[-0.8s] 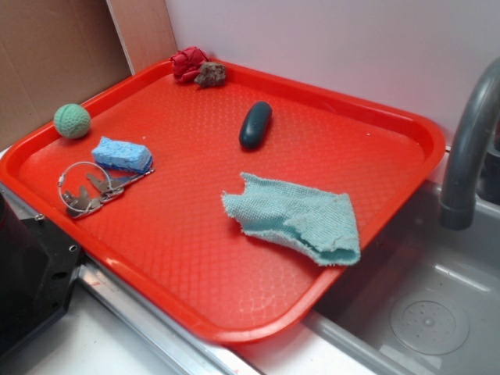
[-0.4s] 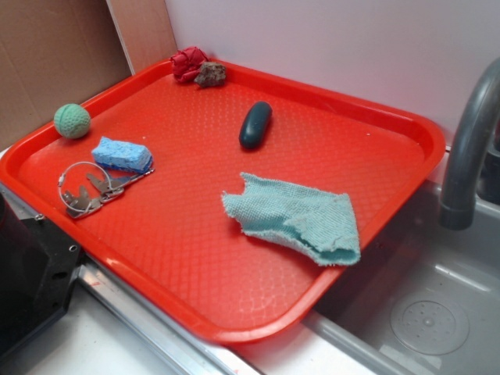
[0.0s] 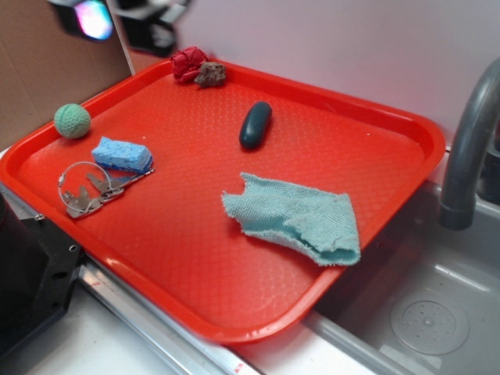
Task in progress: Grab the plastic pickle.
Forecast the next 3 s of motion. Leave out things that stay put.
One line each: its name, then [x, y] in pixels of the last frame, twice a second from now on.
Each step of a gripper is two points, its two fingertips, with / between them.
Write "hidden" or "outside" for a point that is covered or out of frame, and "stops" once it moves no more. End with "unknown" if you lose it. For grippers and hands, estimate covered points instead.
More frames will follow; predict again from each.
dark green plastic pickle: [255, 125] [255, 125] [255, 125] [261, 124] [271, 122] [256, 68] [247, 35]
robot's right gripper: [117, 51]/[171, 58] [204, 75]/[266, 71] [220, 107]/[279, 99] [243, 127]/[297, 118] [248, 127]/[284, 119] [242, 74]/[285, 68] [175, 38]/[214, 43]

